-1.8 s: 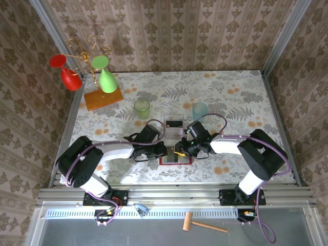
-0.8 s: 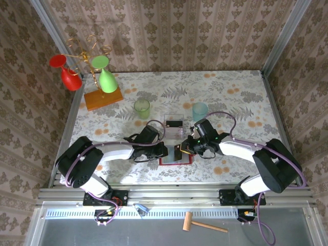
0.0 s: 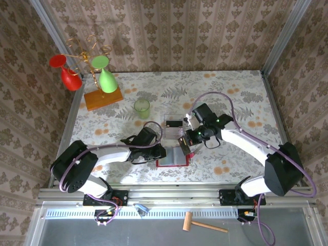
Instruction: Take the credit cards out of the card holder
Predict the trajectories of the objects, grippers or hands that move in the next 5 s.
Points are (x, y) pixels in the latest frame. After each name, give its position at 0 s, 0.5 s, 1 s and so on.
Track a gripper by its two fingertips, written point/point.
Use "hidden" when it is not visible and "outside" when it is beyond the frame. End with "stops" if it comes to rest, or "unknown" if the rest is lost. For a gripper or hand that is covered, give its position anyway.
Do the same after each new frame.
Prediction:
black credit card: (184, 146) (184, 135) (180, 126) (175, 122) stops
robot's left gripper: (164, 155)/(165, 155) (160, 153)/(162, 152) (152, 149)/(154, 148) (148, 149)/(150, 148) (146, 150)/(149, 149) (146, 150)/(148, 149) (145, 151)/(147, 150) (145, 151)/(147, 150) (149, 152)/(151, 151) (153, 152)/(155, 151) (156, 153)/(157, 153)
robot's right gripper: (186, 141)/(186, 141) (185, 133)/(185, 133) (179, 121)/(179, 121) (173, 115)/(173, 115) (173, 117)/(173, 117) (173, 122)/(173, 122) (172, 124)/(172, 123) (172, 122)/(172, 118) (172, 120)/(175, 116) (172, 129)/(176, 128) (171, 141)/(174, 142)

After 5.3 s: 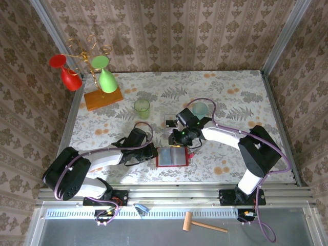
robot's left gripper: (157, 154)/(158, 154) (157, 155)/(158, 155) (157, 155)/(158, 155) (157, 155)/(158, 155) (157, 155)/(158, 155) (158, 155)/(158, 155) (157, 153)/(159, 152) (159, 155)/(164, 152) (161, 156)/(166, 153) stops
robot's right gripper: (170, 144)/(173, 145) (167, 149)/(170, 150) (164, 153)/(168, 154) (164, 155)/(169, 156) (165, 156)/(169, 157) (167, 156)/(171, 157) stops

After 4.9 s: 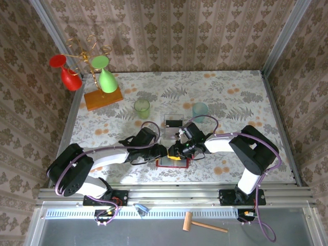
robot's left gripper: (162, 156)/(167, 154) (163, 155)/(167, 153) (166, 151)/(170, 149) (173, 148)/(178, 146) (180, 152)/(187, 150) (181, 151)/(188, 149) (181, 153)/(188, 150) (177, 146)/(183, 143) (167, 150)/(174, 147) (164, 154)/(170, 151) (164, 155)/(169, 153)
robot's right gripper: (169, 156)/(171, 157) (169, 155)/(173, 157) (179, 153)/(184, 154) (193, 150)/(199, 152) (197, 156)/(203, 158) (194, 156)/(199, 159) (194, 158)/(197, 159) (191, 154)/(192, 154) (193, 156)/(193, 156) (190, 149)/(194, 150) (181, 146)/(186, 147)

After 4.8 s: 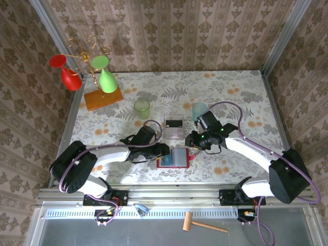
robot's left gripper: (163, 155)/(169, 152) (163, 154)/(168, 152) (163, 155)/(166, 154) (163, 154)/(165, 153) (162, 155)/(165, 154) (162, 155)/(165, 154) (158, 155)/(161, 153) stops
robot's right gripper: (186, 144)/(190, 146) (173, 153)/(177, 154) (169, 154)/(172, 155) (169, 155)/(172, 155) (169, 154)/(173, 156) (171, 155)/(175, 156) (169, 153)/(173, 154) (168, 153)/(172, 154) (168, 154)/(172, 155) stops

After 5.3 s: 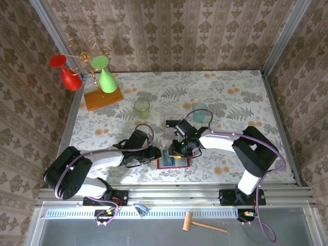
blue credit card: (169, 158) (169, 158) (169, 158) (169, 158) (170, 158) (170, 158) (173, 157) (176, 156) stops
robot's right gripper: (170, 155)/(174, 156) (170, 153)/(174, 154) (171, 155)/(174, 156) (171, 155)/(175, 156) (172, 155)/(174, 156) (173, 155)/(174, 155) (178, 153)/(179, 154) (181, 153)/(181, 153) stops

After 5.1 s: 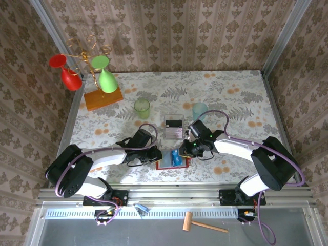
blue credit card: (177, 157) (177, 158) (178, 158) (179, 158) (178, 146) (178, 135) (176, 122) (174, 114) (174, 116) stops
robot's left gripper: (160, 158)/(162, 157) (160, 158)/(162, 157) (160, 158)/(162, 157) (157, 158)/(160, 157) (153, 152)/(156, 150) (140, 147)/(143, 145) (137, 147)/(140, 145) (136, 148)/(139, 145) (134, 150)/(138, 147) stops
robot's right gripper: (180, 154)/(182, 155) (178, 154)/(181, 155) (179, 156)/(180, 157) (180, 156)/(181, 157) (181, 148)/(181, 148) (181, 137)/(181, 137) (179, 120)/(179, 120) (176, 110)/(176, 110) (175, 116)/(175, 116) (175, 119)/(175, 116) (175, 114)/(176, 109)

